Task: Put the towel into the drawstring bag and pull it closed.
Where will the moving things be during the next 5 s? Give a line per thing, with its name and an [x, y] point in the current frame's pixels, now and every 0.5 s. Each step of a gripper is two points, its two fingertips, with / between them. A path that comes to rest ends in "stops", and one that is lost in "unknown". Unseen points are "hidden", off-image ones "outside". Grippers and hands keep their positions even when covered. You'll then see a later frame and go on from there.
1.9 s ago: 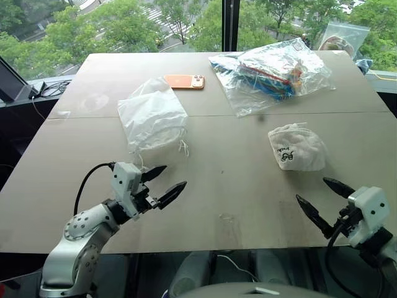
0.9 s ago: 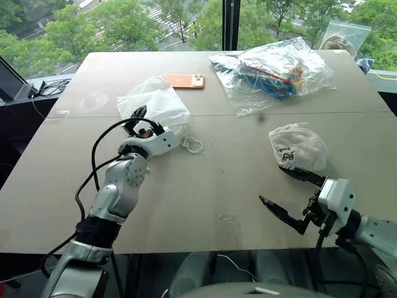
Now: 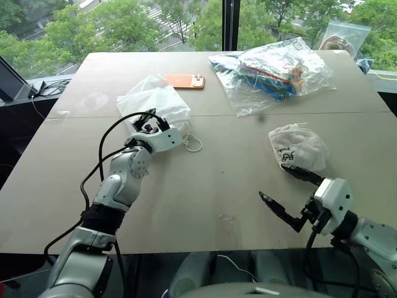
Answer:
white drawstring bag: [155, 109] [156, 109] [195, 118] [202, 121] [203, 125] [204, 124] [211, 122] [203, 121] [199, 121] [200, 123] [201, 114]
folded beige towel with black logo: [298, 148] [298, 148] [292, 146] [293, 146] [289, 146] [271, 154] [243, 160] [236, 166] [234, 174] [228, 173] [220, 161]
left gripper: [155, 109]/[169, 119] [167, 110]/[171, 114] [205, 124]/[203, 122] [214, 127]/[211, 125] [218, 130]/[215, 128] [219, 130]/[216, 128] [225, 130]/[222, 128] [215, 133]/[213, 131] [211, 132]/[208, 130] [213, 131]/[211, 129] [214, 134]/[211, 132]
right gripper: [259, 191]/[280, 165] [264, 184]/[287, 160] [289, 160]/[318, 146] [288, 146]/[313, 138] [285, 145]/[300, 141] [273, 157]/[279, 155] [241, 160]/[246, 159] [236, 168]/[240, 167] [230, 170]/[234, 169] [222, 175]/[226, 174] [215, 162]/[219, 160]

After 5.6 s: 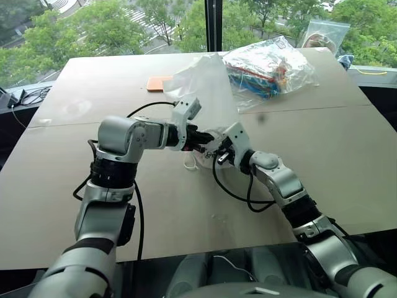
white drawstring bag: [202, 102] [201, 116] [198, 123] [197, 117] [196, 112] [196, 112] [190, 127] [189, 135] [196, 131] [201, 127] [204, 123]
folded beige towel with black logo: [211, 148] [215, 149] [207, 152] [203, 145] [198, 138] [198, 134] [197, 140] [197, 143] [199, 140] [200, 136] [204, 133]
left gripper: [215, 138]/[212, 136] [207, 127]/[204, 125] [210, 129]/[207, 127] [213, 127]/[210, 125] [216, 126]/[212, 124] [218, 128]/[215, 126] [213, 129]/[210, 127] [212, 129]/[209, 127] [213, 129]/[210, 127] [213, 128]/[210, 125] [213, 121]/[209, 115]
right gripper: [207, 146]/[211, 143] [213, 148]/[217, 147] [202, 151]/[206, 150] [199, 145]/[202, 143] [195, 138]/[199, 136] [196, 136]/[201, 133] [202, 150]/[212, 144] [206, 158]/[217, 151] [218, 162]/[232, 150] [231, 150]/[248, 139] [234, 151]/[247, 144]

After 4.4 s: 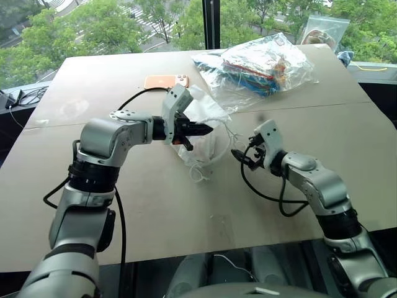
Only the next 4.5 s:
white drawstring bag: [200, 127] [204, 124] [208, 121] [211, 118] [212, 117] [216, 118] [215, 100] [232, 84] [248, 78] [240, 120]
folded beige towel with black logo: [200, 137] [203, 133] [206, 129] [209, 127] [210, 127] [215, 127] hidden hidden hidden hidden
left gripper: [213, 129]/[210, 127] [213, 122]/[209, 117] [213, 115]/[208, 107] [190, 140]/[183, 133] [189, 160]/[180, 156] [197, 154]/[193, 152] [142, 85]/[140, 84] [126, 45]/[124, 44] [121, 28]/[119, 27] [178, 128]/[175, 126]
right gripper: [231, 150]/[249, 138] [234, 151]/[247, 143] [237, 153]/[245, 149] [240, 154]/[245, 152] [243, 155]/[247, 152] [245, 155]/[249, 152] [293, 121]/[296, 120] [343, 88]/[346, 87] outside [294, 186]/[299, 183]

